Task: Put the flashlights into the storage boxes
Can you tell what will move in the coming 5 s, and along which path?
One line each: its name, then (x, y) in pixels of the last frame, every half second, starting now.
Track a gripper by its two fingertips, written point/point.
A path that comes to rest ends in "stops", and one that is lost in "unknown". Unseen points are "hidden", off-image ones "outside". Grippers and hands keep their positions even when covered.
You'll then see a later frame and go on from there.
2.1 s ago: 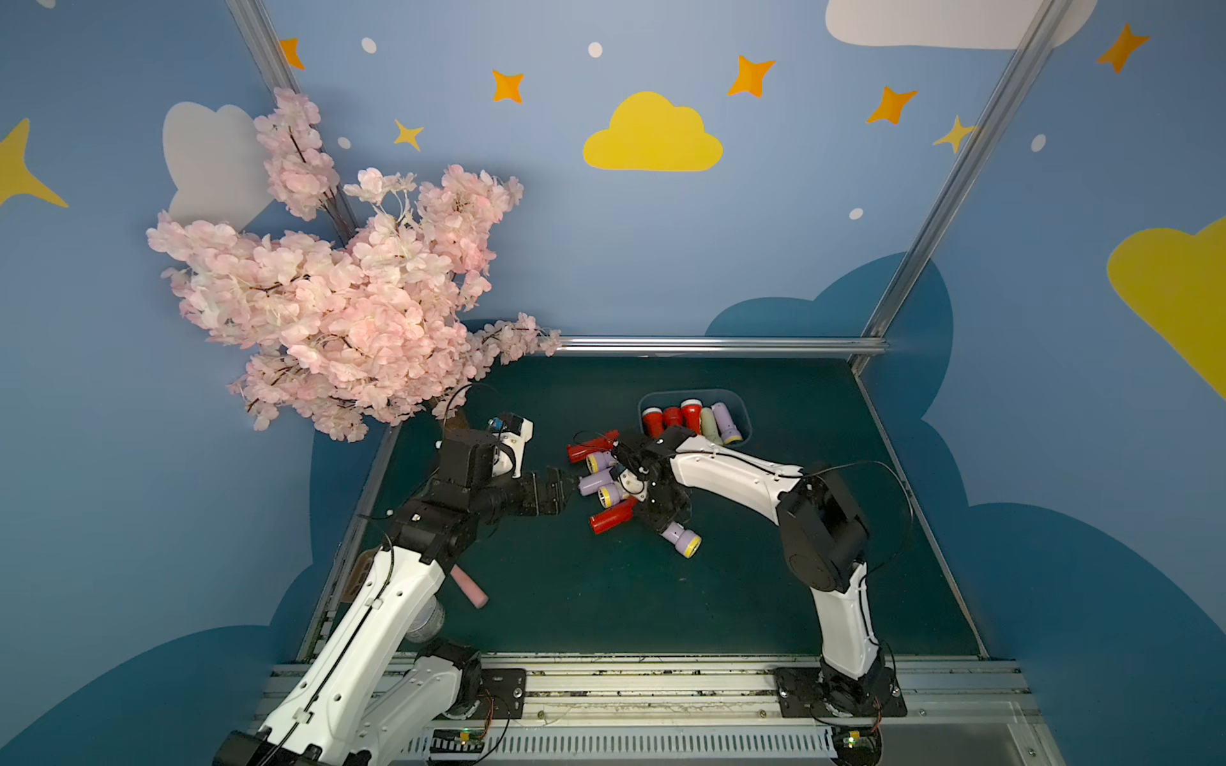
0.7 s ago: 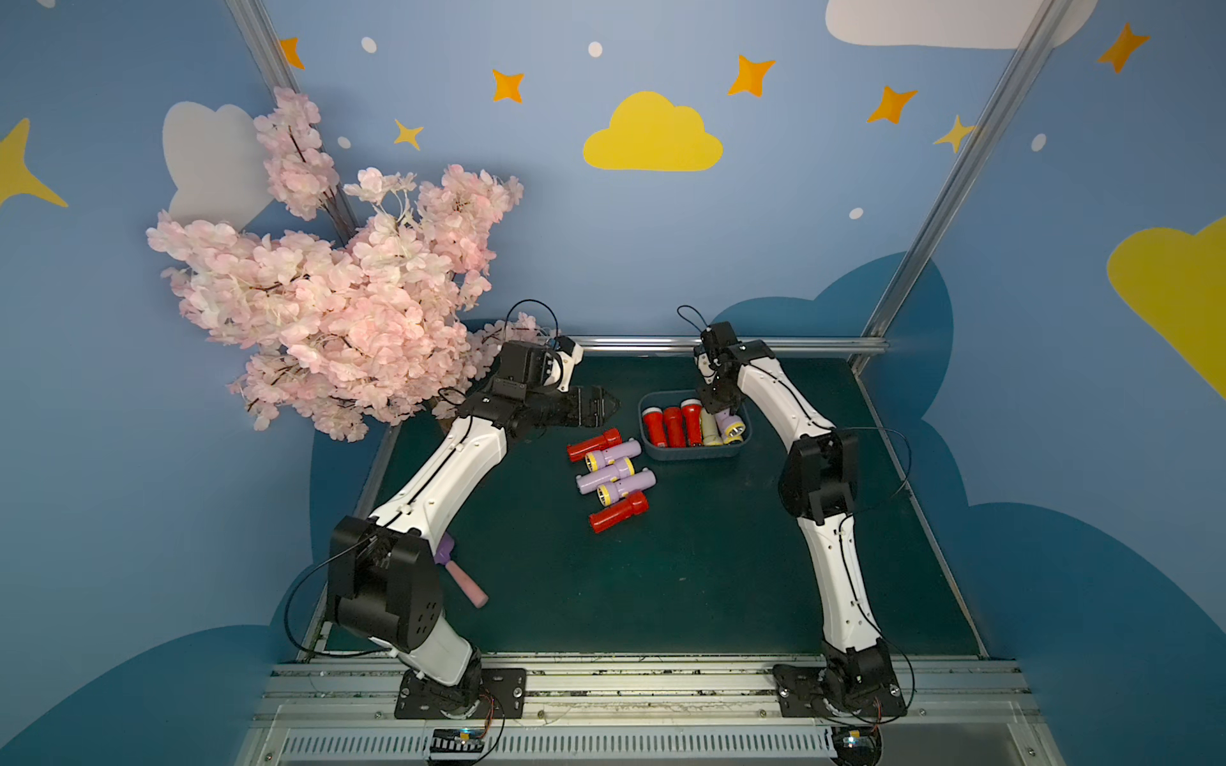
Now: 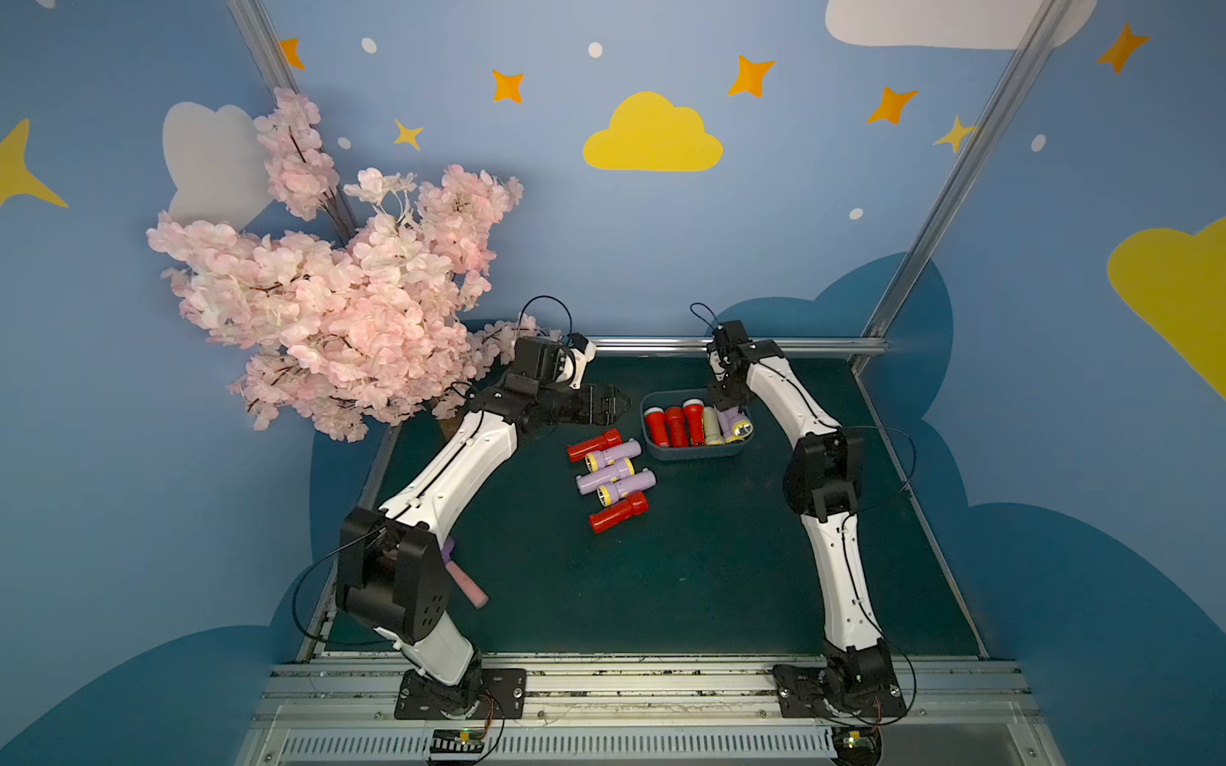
red flashlight: (619, 513) (619, 513) (619, 513) (619, 513) (619, 513) (619, 513) (619, 514) (625, 523) (639, 517) (655, 504) (680, 455)
left gripper: (628, 394)/(626, 417) (628, 396)/(626, 419) (615, 427)/(613, 452) (584, 475)/(582, 505) (562, 514)/(558, 544) (553, 529)/(550, 561) (554, 531)/(550, 564) (558, 529)/(554, 562) (566, 518)/(563, 549) (577, 502)/(575, 530) (594, 472)/(593, 499)
right gripper: (720, 408)/(739, 404) (720, 404)/(741, 400) (692, 416)/(720, 412) (643, 474)/(667, 465) (619, 511)/(642, 498) (610, 529)/(631, 510) (609, 529)/(627, 511) (613, 530)/(628, 513) (625, 521)/(638, 505) (640, 504)/(653, 490) (667, 454)/(683, 444)

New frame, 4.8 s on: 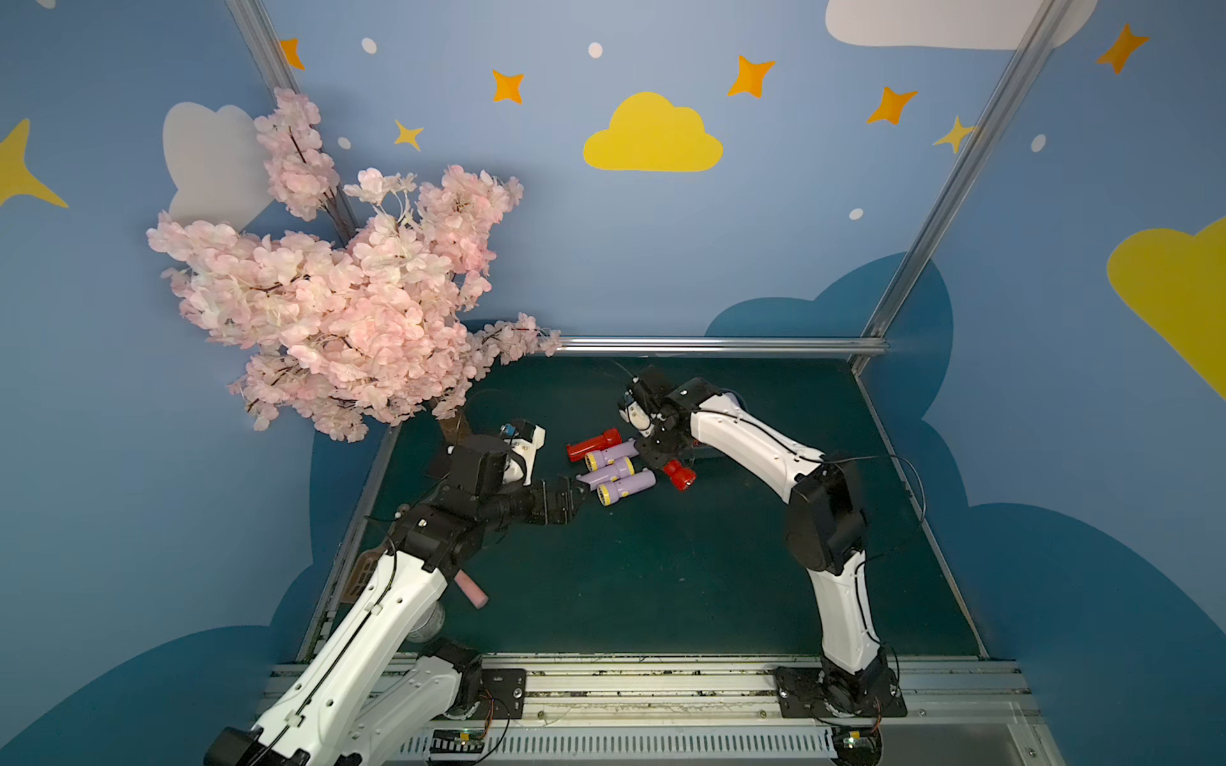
red flashlight: (670, 465) (691, 444) (711, 423) (716, 417) (716, 417) (716, 417) hidden hidden (716, 416) stops
left gripper: (586, 486)/(584, 515) (604, 455)/(602, 481) (622, 424)/(620, 448) (629, 416)/(627, 439) (629, 417)/(627, 440) (615, 434)/(613, 459) (598, 466)/(596, 494) (582, 484)/(581, 513) stops
right gripper: (657, 465)/(672, 454) (677, 442)/(694, 433) (698, 418)/(716, 412) (703, 412)/(722, 406) (702, 412)/(724, 406) (687, 413)/(713, 406) (652, 469)/(675, 457) (641, 482)/(662, 469) (640, 486)/(659, 475) (634, 481)/(655, 471) (647, 484)/(666, 473)

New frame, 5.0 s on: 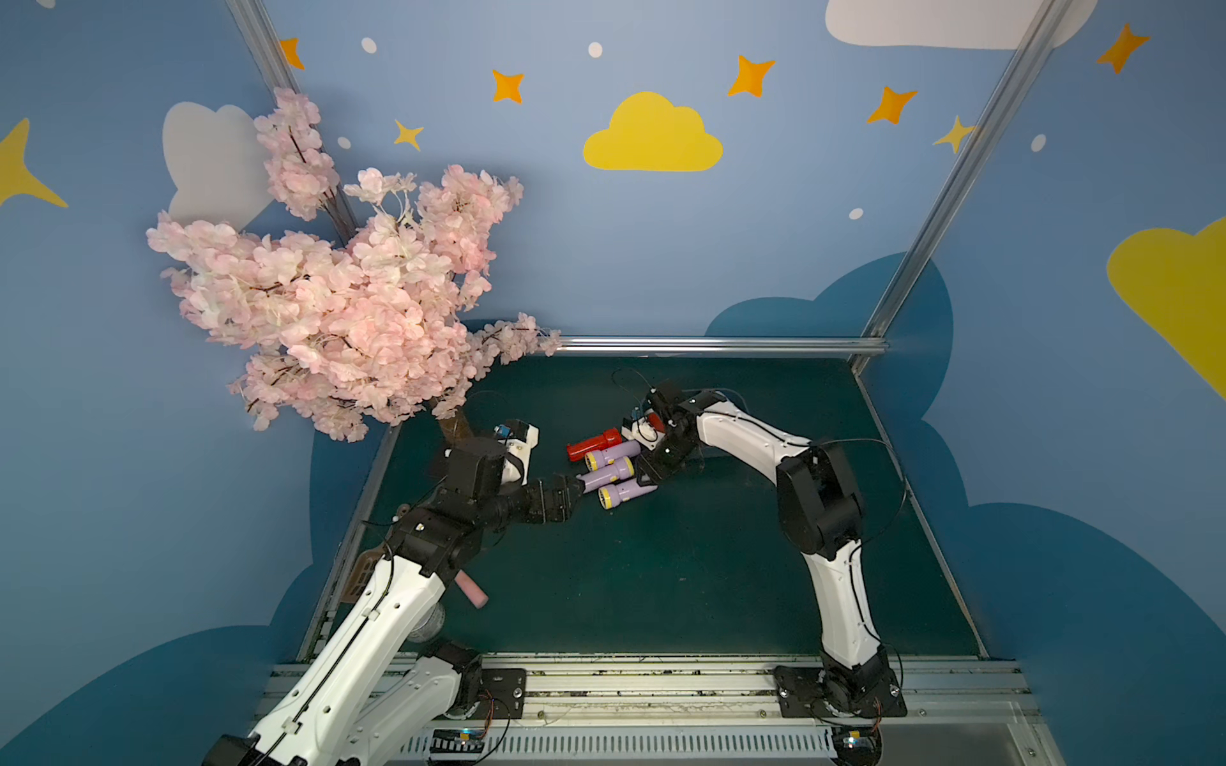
purple flashlight: (628, 492) (623, 504) (625, 511) (630, 523) (632, 525) (634, 528) (637, 530) (649, 504) (666, 450) (675, 420) (692, 415)
left gripper: (582, 483)/(580, 511) (586, 483)/(584, 511) (582, 484)/(580, 513) (579, 486)/(577, 517) (577, 488)/(575, 519) (570, 495)/(568, 524) (572, 493)/(570, 523) (580, 483)/(579, 513) (596, 455)/(594, 483) (615, 419)/(611, 442) (621, 412)/(617, 435)
right gripper: (647, 484)/(667, 473) (646, 504)/(663, 492) (640, 509)/(659, 500) (634, 515)/(653, 506) (638, 532)/(653, 517) (636, 537)/(650, 520) (639, 541)/(652, 525) (650, 516)/(665, 502) (667, 465)/(684, 453) (671, 433)/(690, 424) (688, 427)/(708, 420)

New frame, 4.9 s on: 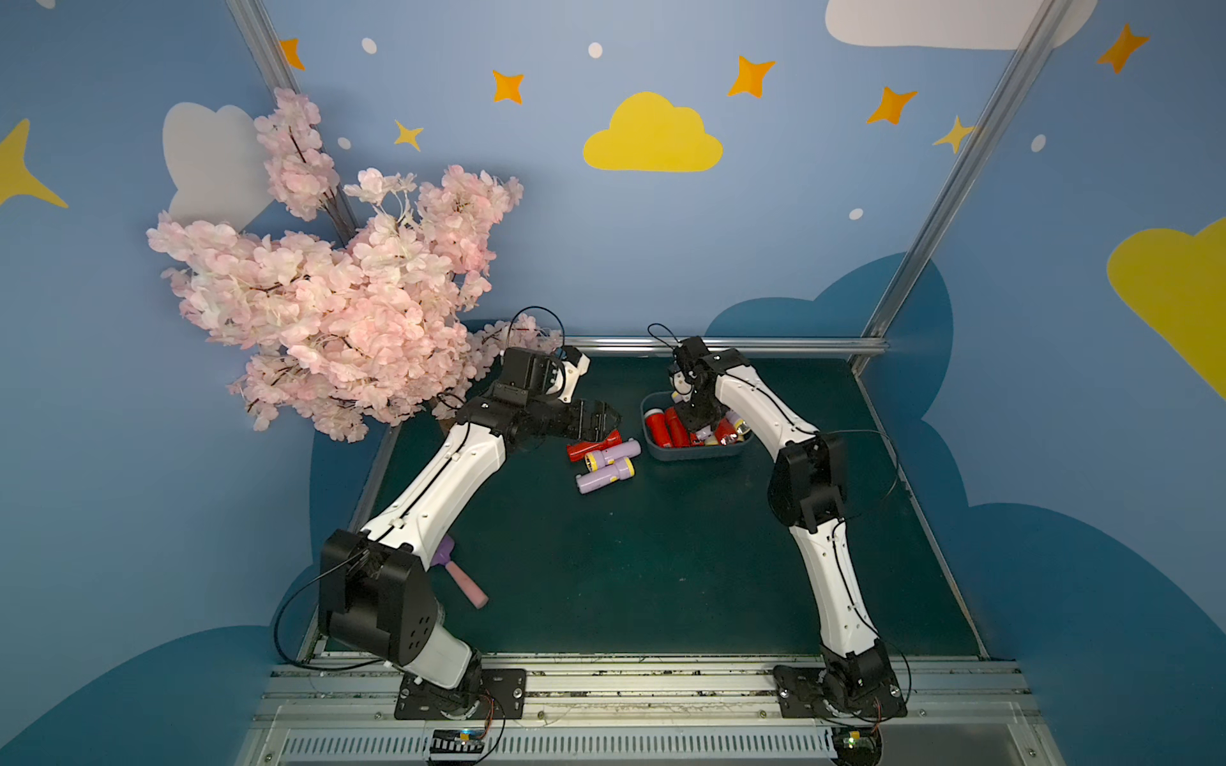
left gripper: (621, 412)/(617, 435) (622, 412)/(619, 435) (618, 420)/(614, 443) (615, 443)/(608, 464) (617, 475)/(607, 496) (618, 486)/(605, 505) (613, 477)/(603, 498) (601, 473)/(600, 498) (600, 476)/(605, 499) stops
right gripper: (688, 427)/(707, 419) (689, 427)/(714, 421) (693, 425)/(718, 418) (693, 428)/(718, 424) (691, 436)/(704, 449) (691, 445)/(696, 470) stops

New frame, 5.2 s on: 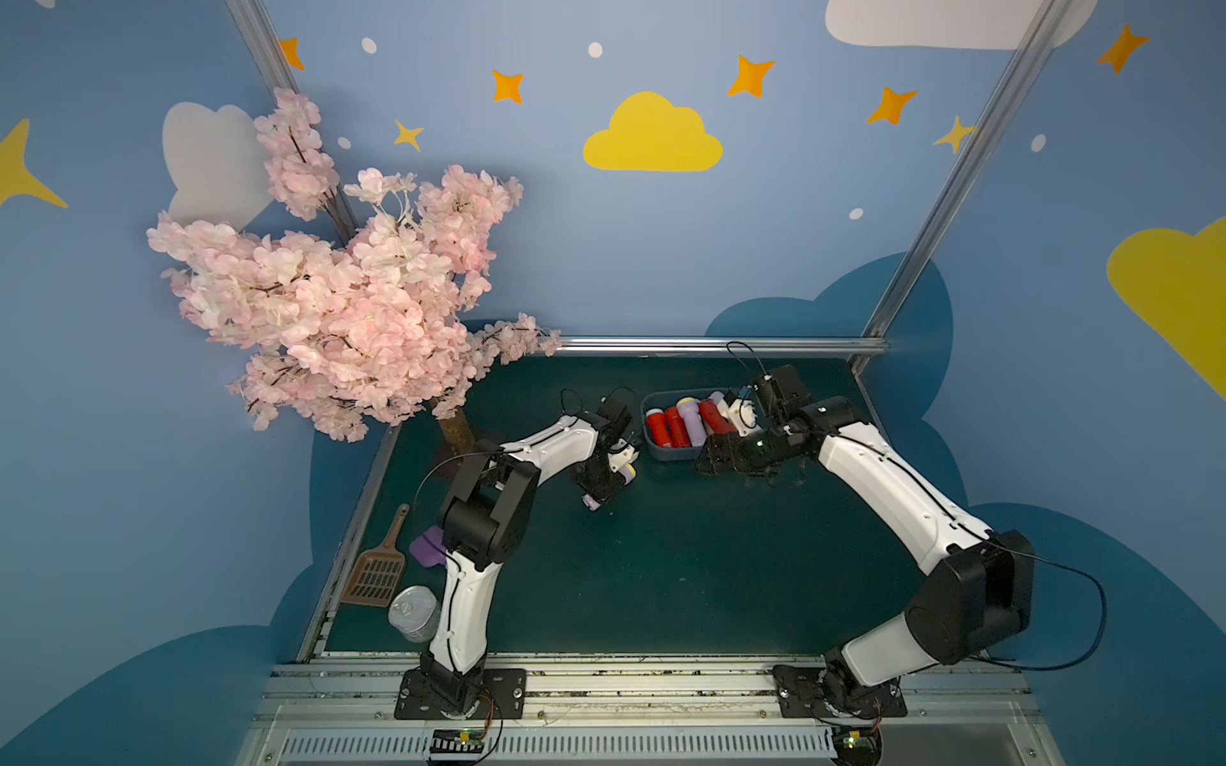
purple flashlight: (611, 488) (643, 443) (668, 418) (674, 416) (675, 414) (675, 417) stops
left gripper: (600, 483)/(615, 498) (632, 440)/(647, 453) (655, 419)/(674, 426) (661, 421)/(684, 422) (662, 424)/(688, 420) (661, 430)/(692, 423) (657, 431)/(685, 423) (635, 433)/(659, 422) (600, 441)/(622, 431) (584, 446)/(601, 445) (574, 448)/(587, 460)
right gripper: (699, 448)/(705, 473) (706, 444)/(711, 469) (715, 440)/(719, 466) (723, 440)/(727, 467) (730, 445)/(734, 471) (734, 447)/(738, 473) (731, 443)/(735, 470) (722, 443)/(726, 469) (707, 447)/(712, 473) stops

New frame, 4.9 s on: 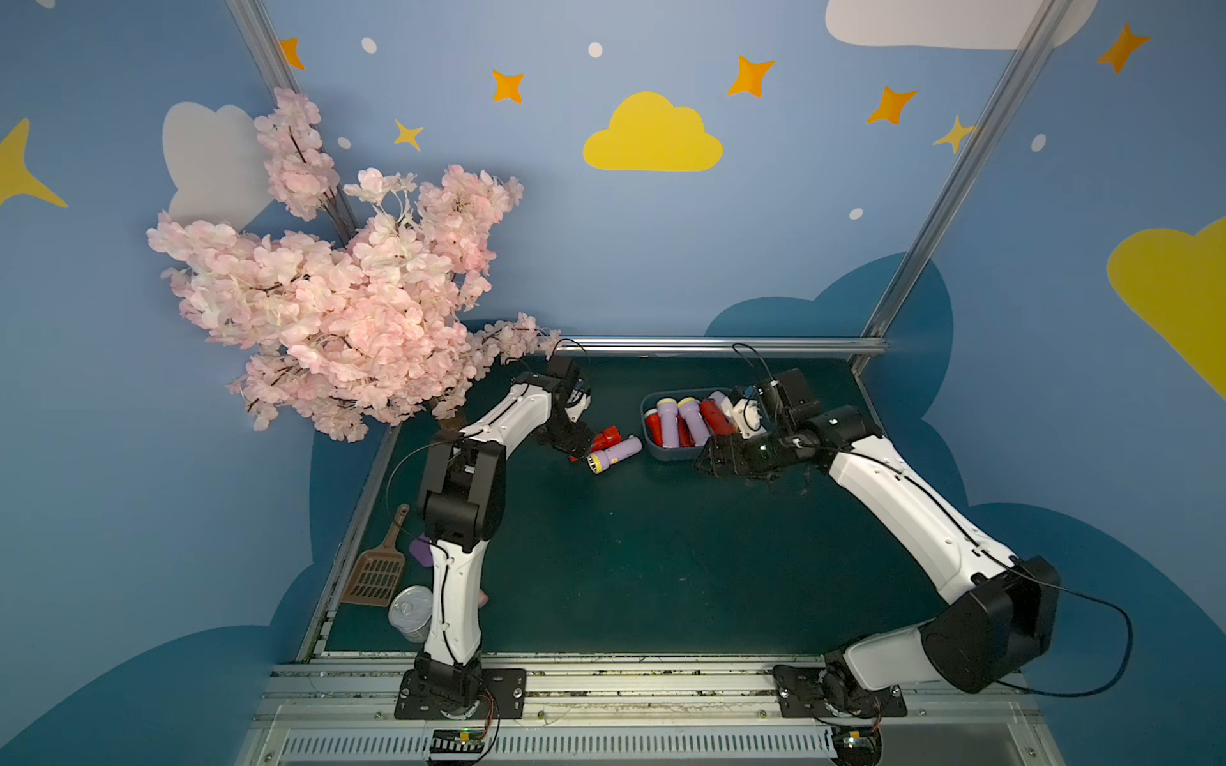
red flashlight: (594, 446) (594, 446) (594, 446) (603, 433) (613, 421) (623, 408) (666, 409) (663, 417) stops
left gripper: (573, 448)/(586, 460) (577, 446)/(588, 460) (584, 444)/(596, 460) (593, 433)/(605, 447) (602, 421)/(615, 434) (611, 410)/(625, 421) (653, 415)/(671, 420) (651, 423)/(672, 425) (644, 427)/(670, 421) (644, 425)/(669, 419) (639, 420)/(661, 415)
right gripper: (699, 448)/(705, 473) (701, 448)/(707, 475) (707, 448)/(711, 475) (709, 450)/(713, 477) (711, 452)/(715, 479) (713, 454)/(716, 481) (717, 457)/(720, 484) (726, 462)/(728, 488) stops

